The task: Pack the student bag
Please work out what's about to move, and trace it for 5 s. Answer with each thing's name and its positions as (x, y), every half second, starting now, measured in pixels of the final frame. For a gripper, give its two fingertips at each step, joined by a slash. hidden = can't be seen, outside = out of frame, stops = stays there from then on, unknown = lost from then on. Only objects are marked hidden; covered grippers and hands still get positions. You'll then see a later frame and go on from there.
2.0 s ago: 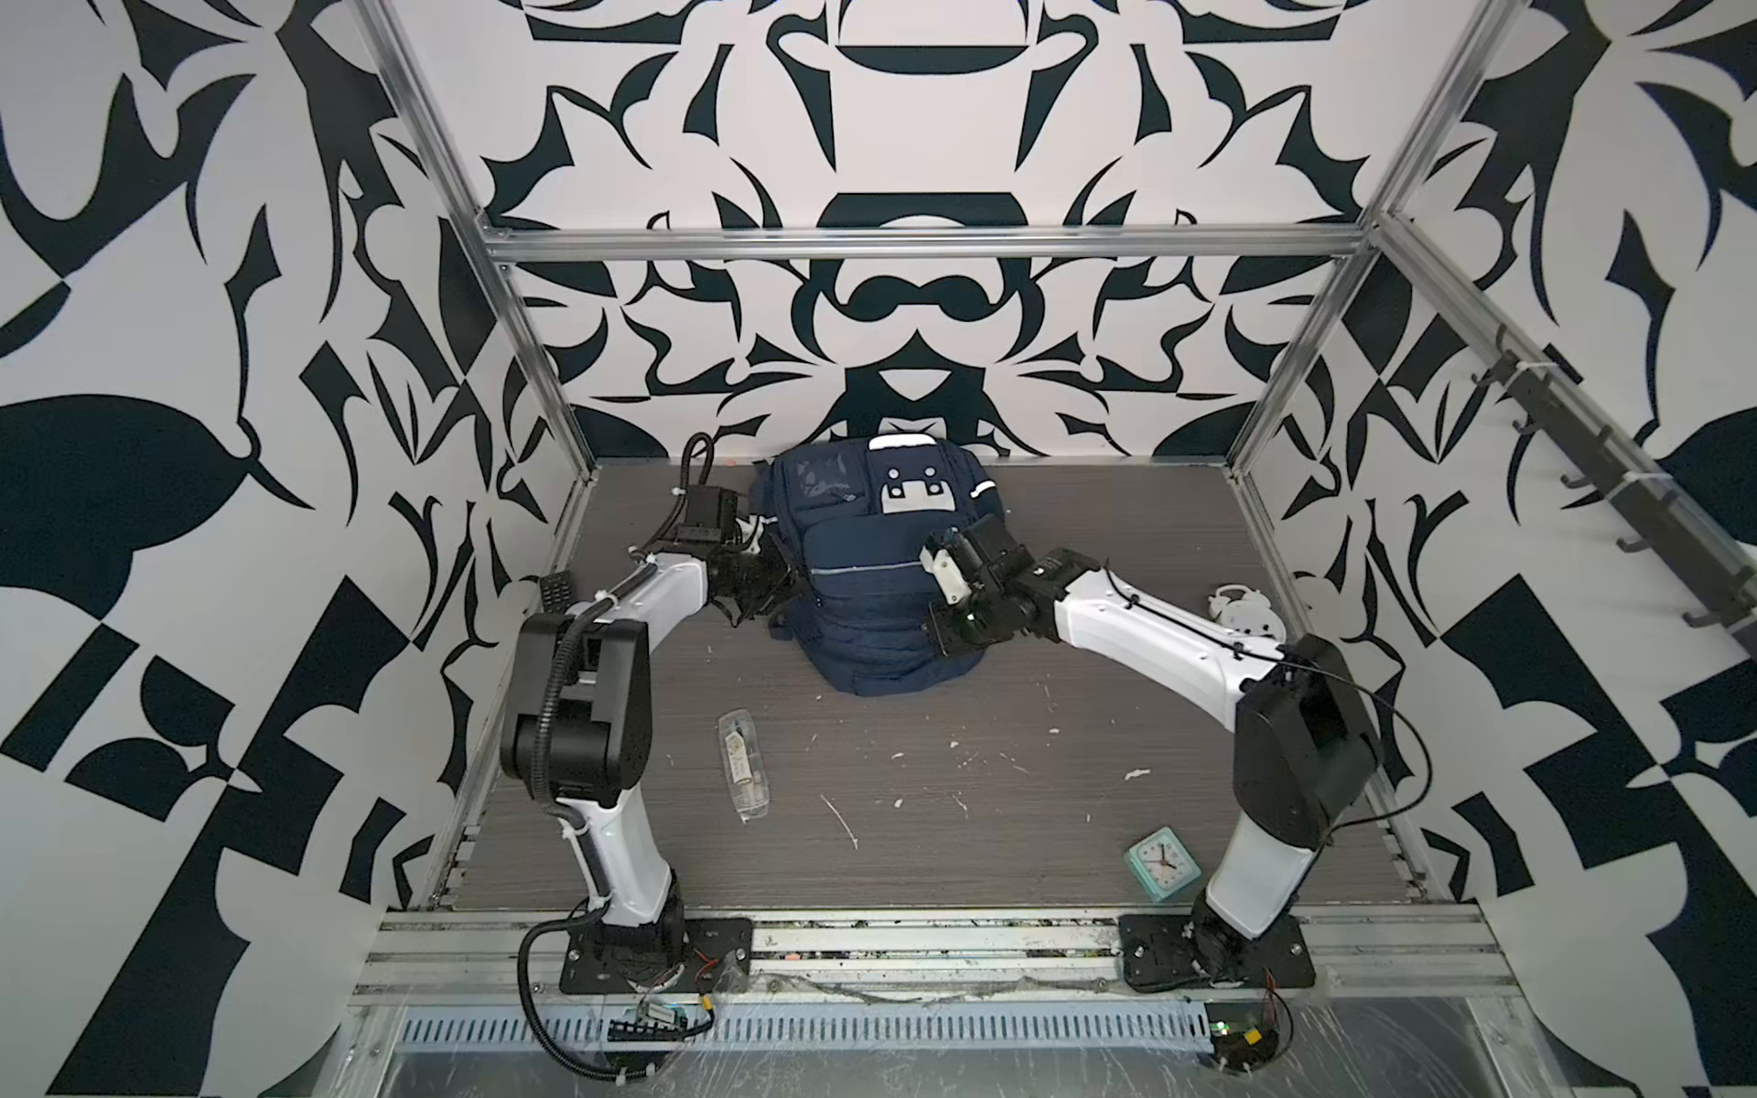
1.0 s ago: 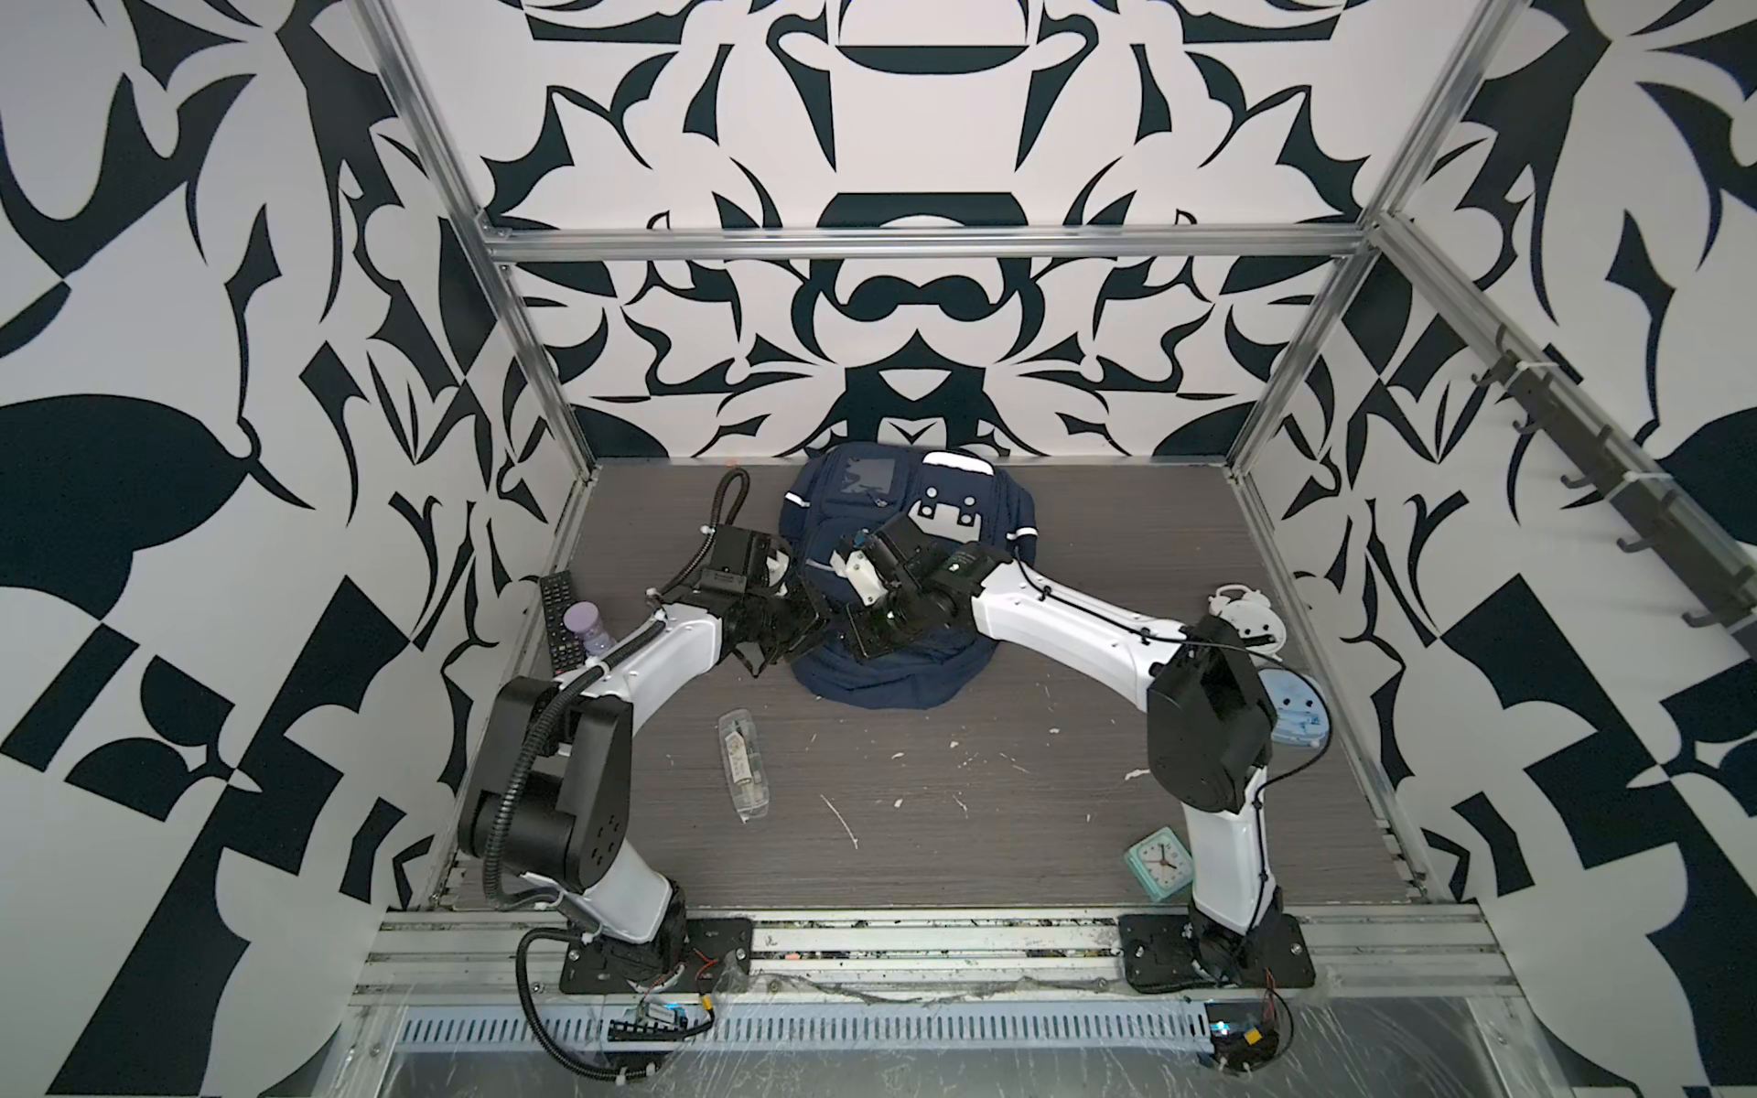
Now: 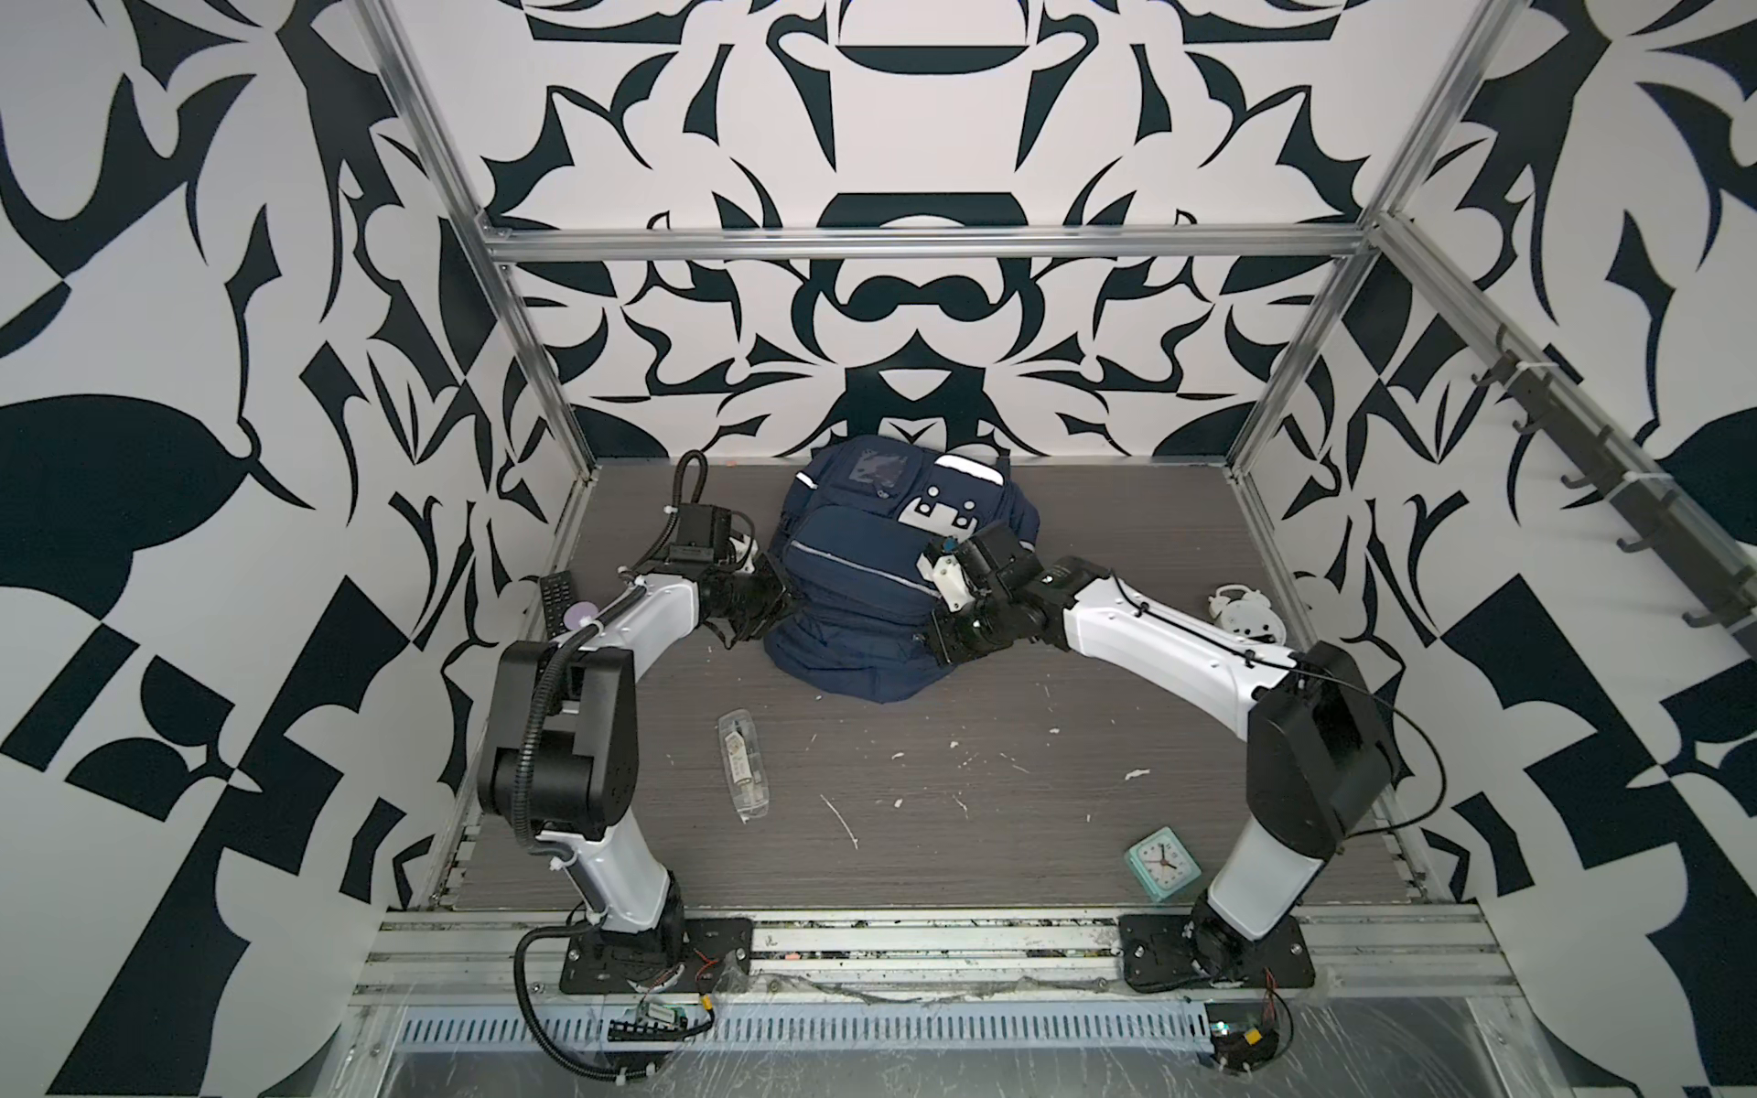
left gripper: (782, 609)/(788, 598) (785, 573)/(788, 562) (819, 610)/(825, 599) (832, 622)/(837, 611) (816, 618)/(822, 607) (813, 620)/(819, 609) stops
right gripper: (936, 653)/(947, 662) (890, 646)/(901, 655) (879, 648)/(890, 657) (896, 648)/(907, 656) (967, 635)/(978, 641) (983, 621)/(992, 628) (966, 618)/(976, 628) (920, 620)/(931, 634) (909, 615)/(920, 629) (889, 618)/(900, 631) (889, 624)/(900, 638)

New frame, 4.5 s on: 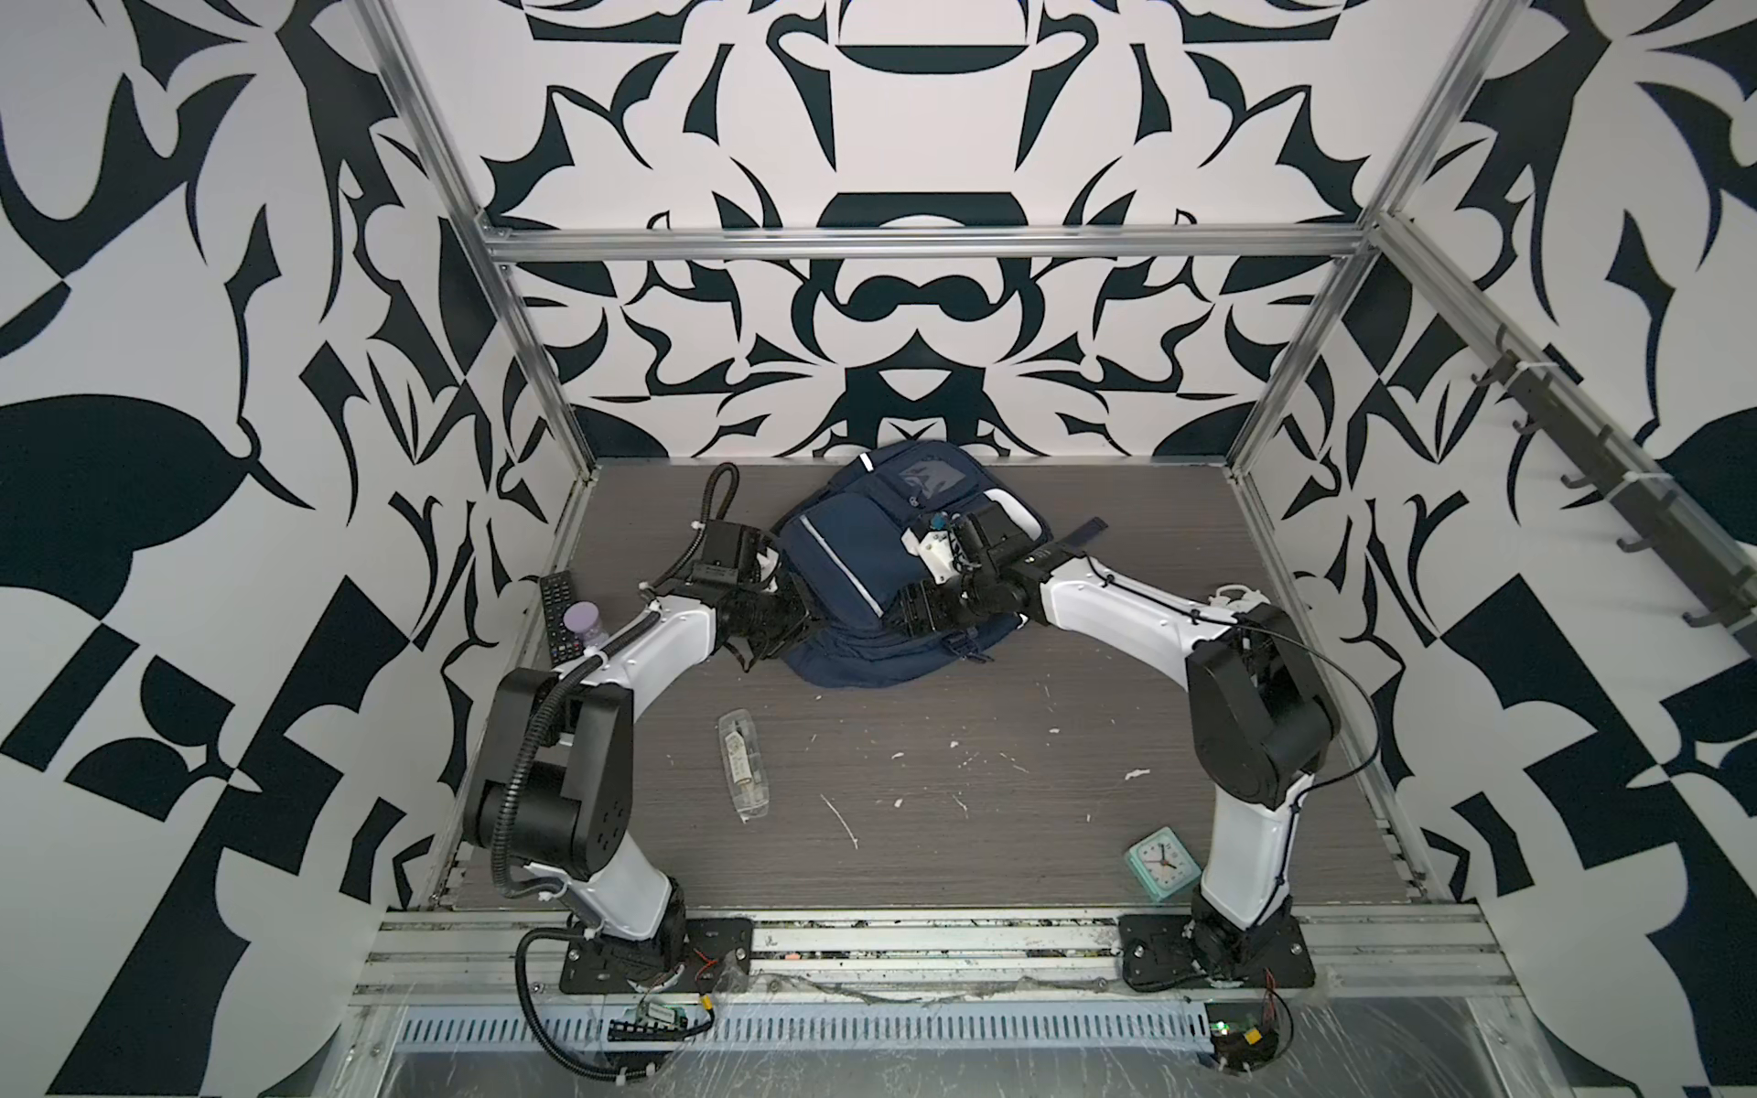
right gripper: (889, 618)/(900, 631) (889, 624)/(900, 638) (888, 630)/(899, 644) (887, 637)/(898, 651) (888, 641)/(899, 653) (889, 645)/(900, 654) (891, 649)/(902, 657) (897, 659)/(908, 668) (900, 664)/(911, 672) (872, 664)/(883, 673) (874, 664)/(885, 673)

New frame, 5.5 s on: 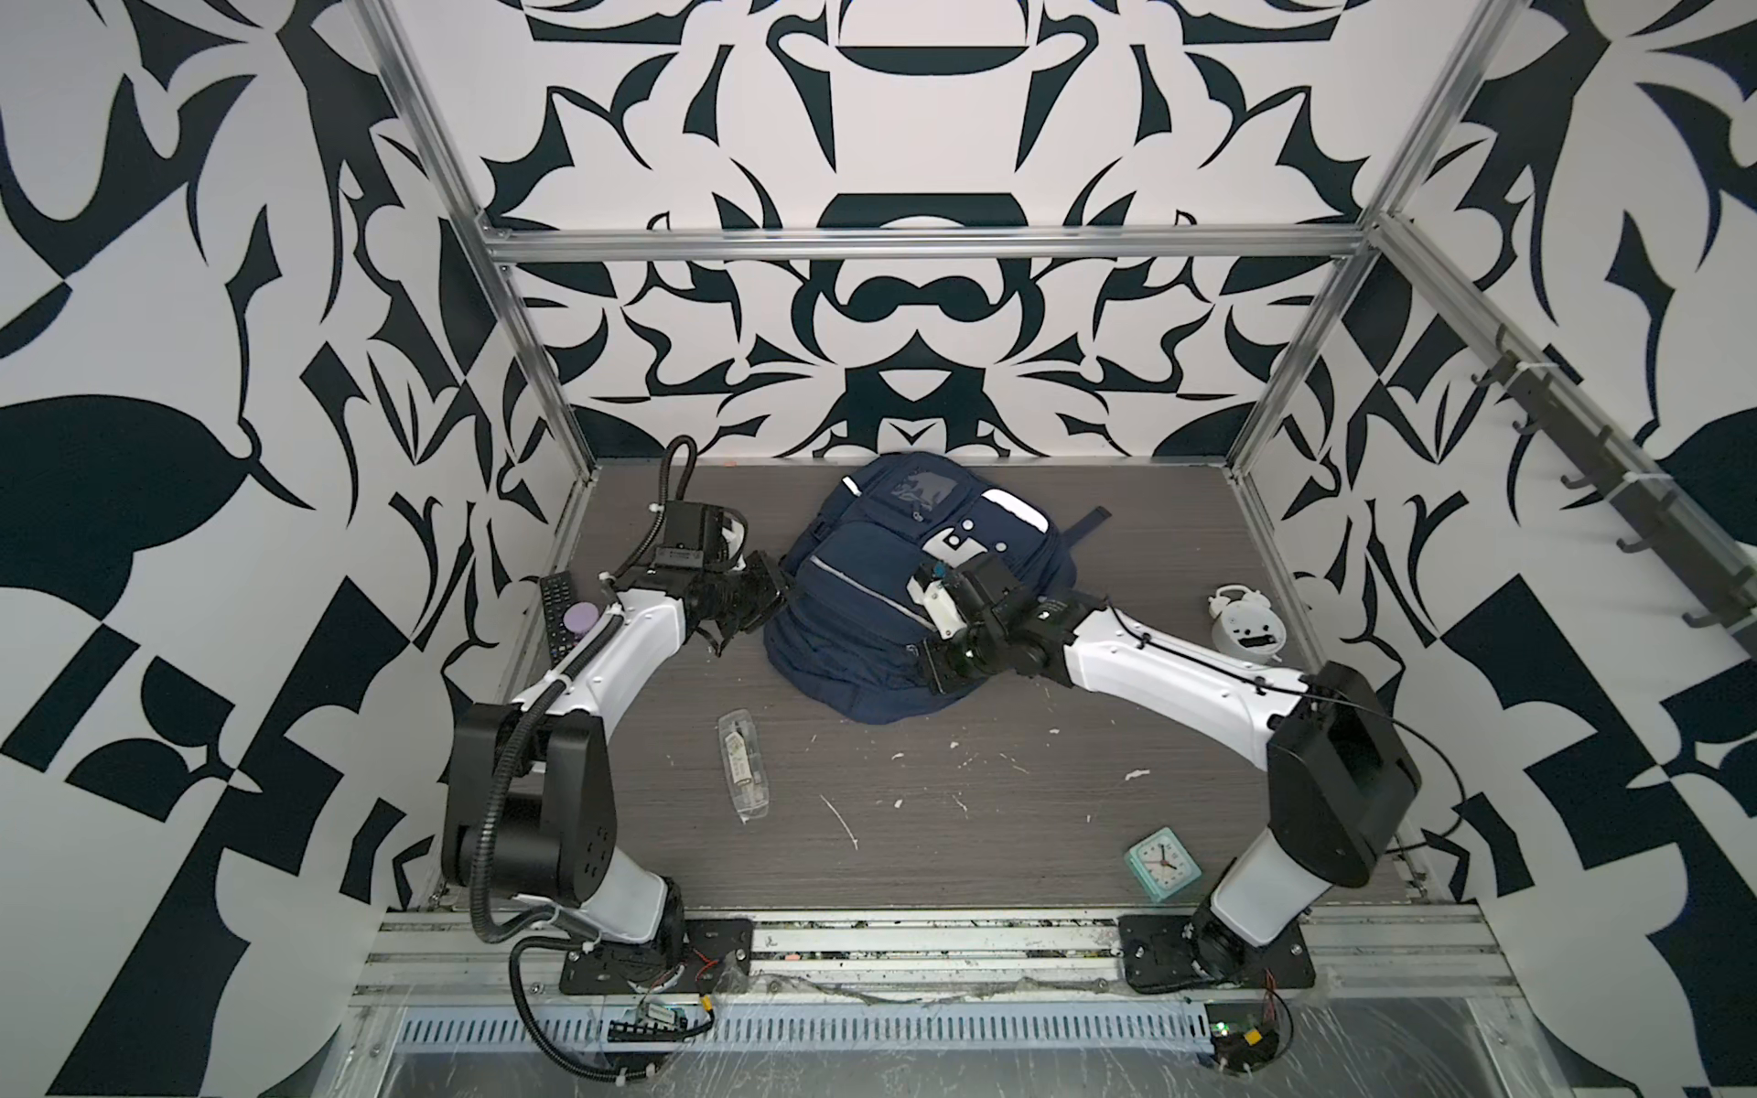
left gripper: (777, 598)/(782, 587) (817, 586)/(820, 573) (841, 577)/(847, 566) (841, 580)/(846, 569) (835, 577)/(841, 566) (824, 579)/(829, 568) (776, 614)/(782, 603) (818, 623)/(823, 612) (831, 618)/(837, 607) (826, 612)/(832, 601) (828, 592)/(834, 581)
right gripper: (925, 678)/(936, 686) (997, 664)/(1007, 673) (997, 664)/(1007, 673) (995, 664)/(1006, 673) (972, 671)/(983, 679) (913, 655)/(925, 664) (862, 635)/(873, 643) (905, 632)/(916, 640) (873, 647)/(884, 655) (876, 645)/(887, 653) (951, 656)/(962, 665)

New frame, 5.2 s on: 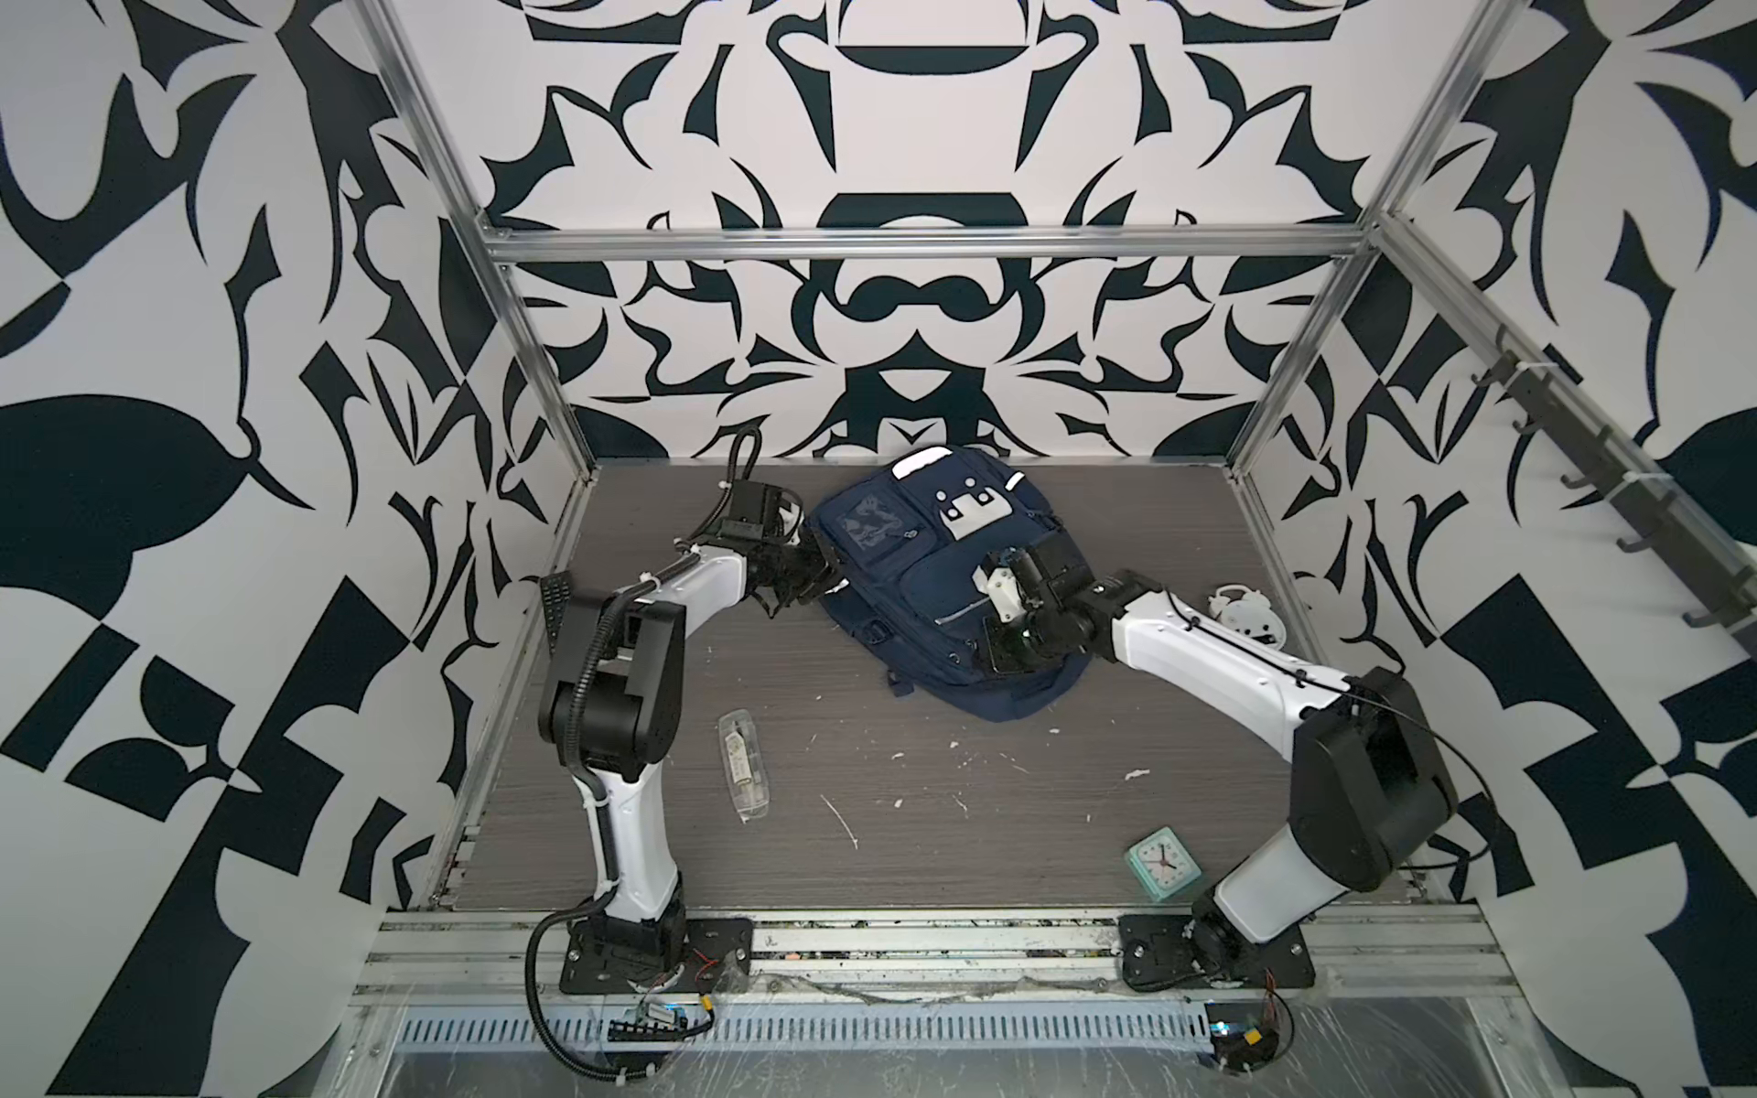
navy blue backpack: (953, 579) (953, 579) (953, 579) (946, 581) (923, 585) (906, 584) (894, 582) stops
left gripper: (829, 582)/(835, 571) (829, 576)/(835, 565) (830, 580)/(836, 569) (826, 586)/(832, 575) (804, 598)/(810, 587) (786, 606)/(791, 594) (777, 612)/(782, 599) (767, 620)/(773, 606) (749, 685)/(762, 663) (731, 751)/(764, 730) (720, 768)/(764, 752)
right gripper: (986, 662)/(997, 670) (986, 662)/(997, 670) (986, 662)/(997, 670) (972, 664)/(983, 673) (922, 667)/(933, 675) (891, 650)/(902, 658) (887, 646)/(899, 654) (883, 643)/(894, 651) (846, 677)/(861, 688) (814, 708)/(833, 723) (816, 706)/(836, 723)

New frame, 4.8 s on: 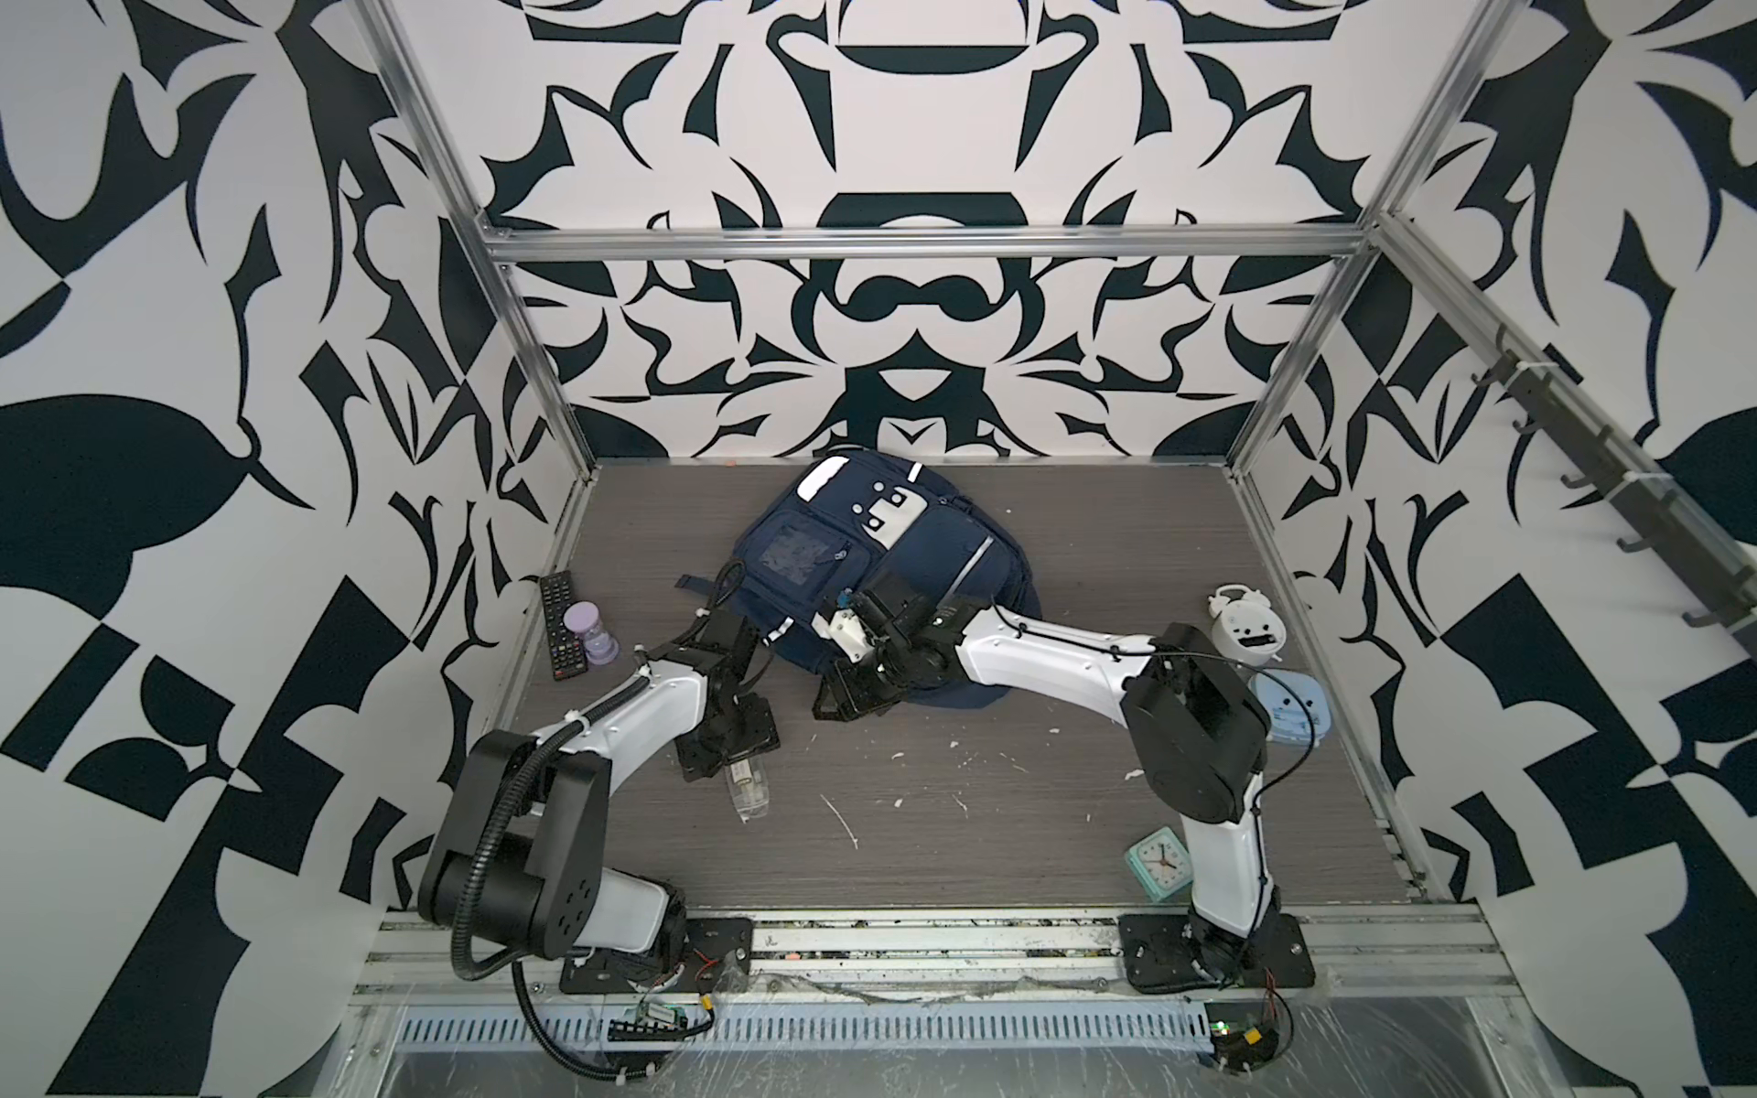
clear plastic pencil case: (744, 763) (744, 763) (765, 747) (791, 722) (807, 710) (816, 707) (838, 691) (932, 625) (1023, 598) (1004, 594) (985, 590)
left gripper: (719, 771)/(769, 752) (721, 764)/(759, 752) (748, 742)/(776, 731) (776, 715)/(799, 702) (789, 699)/(811, 685) (795, 693)/(815, 679) (788, 681)/(808, 655) (822, 636)/(833, 616) (917, 619)/(931, 608) (933, 609)/(947, 600) (948, 600)/(962, 591)
right gripper: (815, 705)/(835, 722) (817, 707)/(837, 724) (813, 713)/(834, 731) (803, 713)/(822, 732) (800, 711)/(817, 730) (803, 711)/(820, 727) (828, 697)/(844, 708) (927, 632)/(937, 646) (1018, 603)/(1026, 617) (1004, 601)/(1012, 614) (989, 598)/(997, 612)

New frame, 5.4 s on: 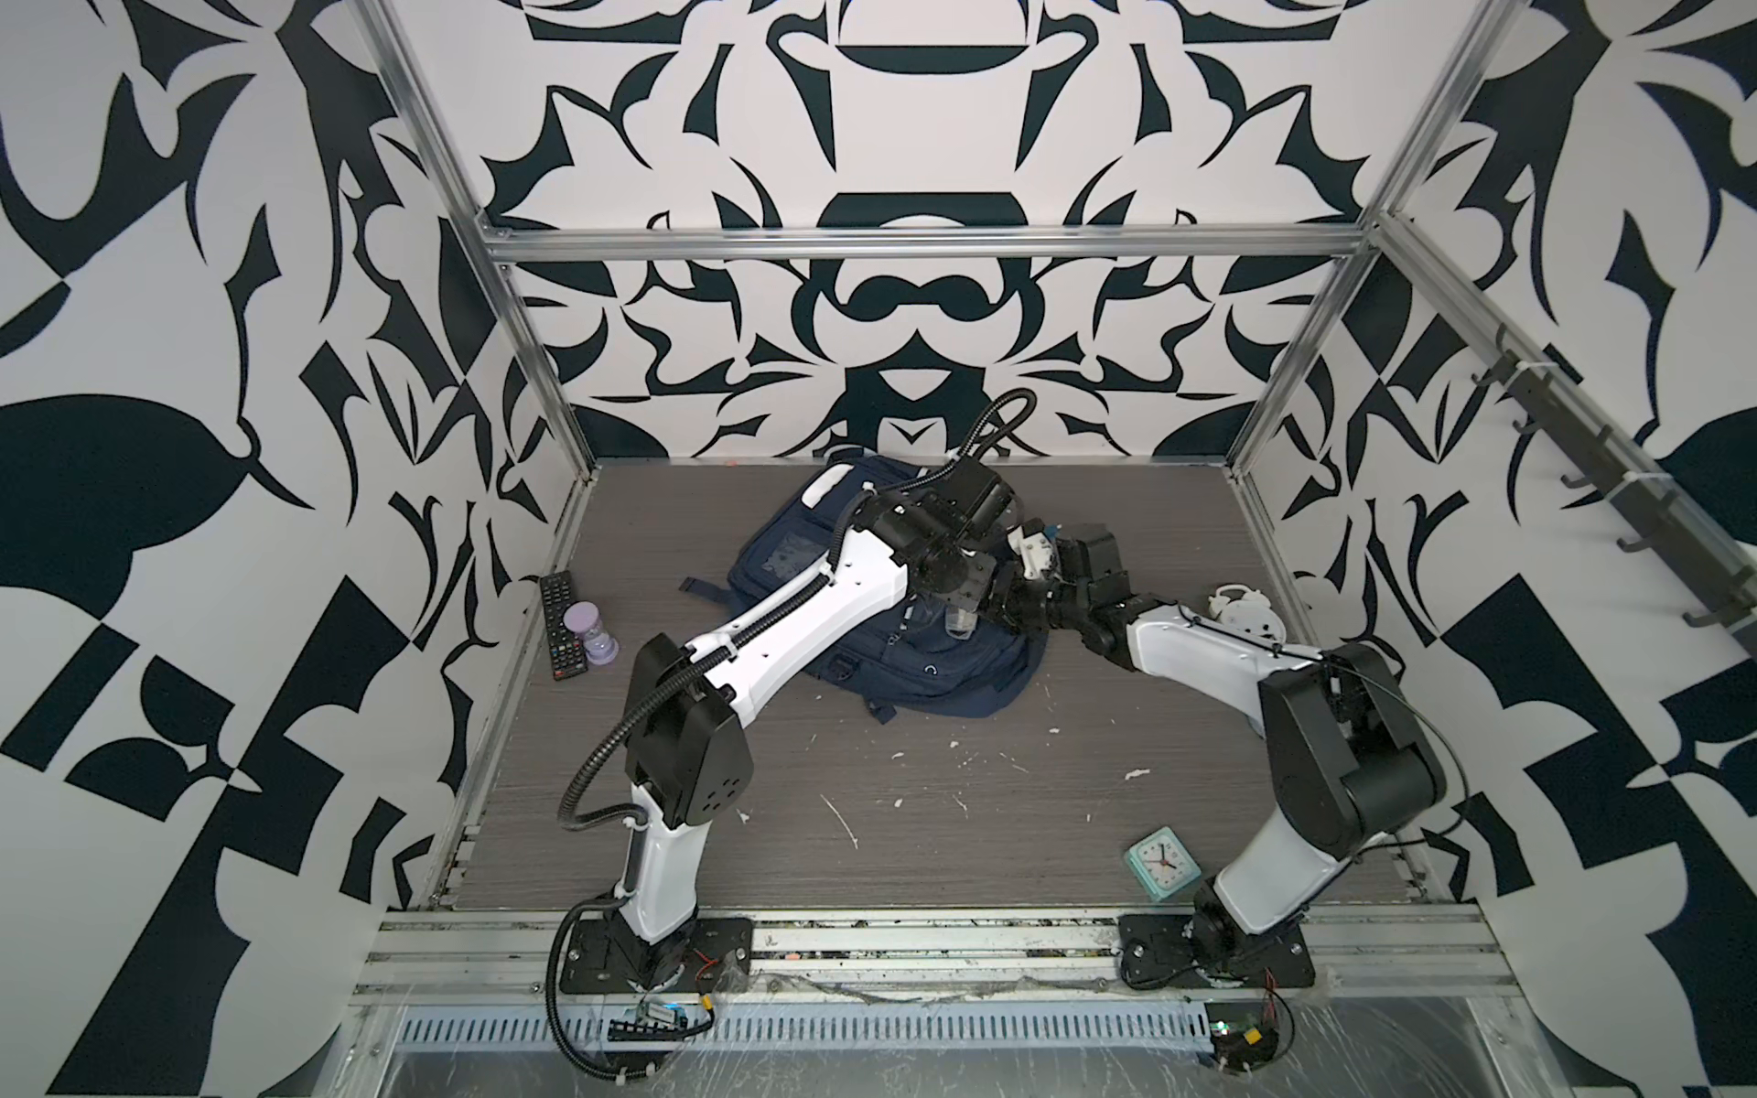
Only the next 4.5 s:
left gripper: (961, 593)/(975, 585) (947, 595)/(961, 589) (955, 604)/(969, 598) (964, 616)/(976, 610) (937, 619)/(948, 613) (893, 616)/(904, 610) (878, 618)/(889, 612) (876, 616)/(888, 610) (867, 613)/(879, 608) (857, 614)/(868, 608)
right gripper: (977, 596)/(986, 609) (964, 594)/(972, 609) (988, 619)/(998, 634) (1003, 660)/(1014, 672) (975, 678)/(986, 688) (933, 682)/(944, 691) (912, 684)/(922, 692) (910, 684)/(920, 692) (920, 687)/(931, 695) (958, 682)/(969, 691)

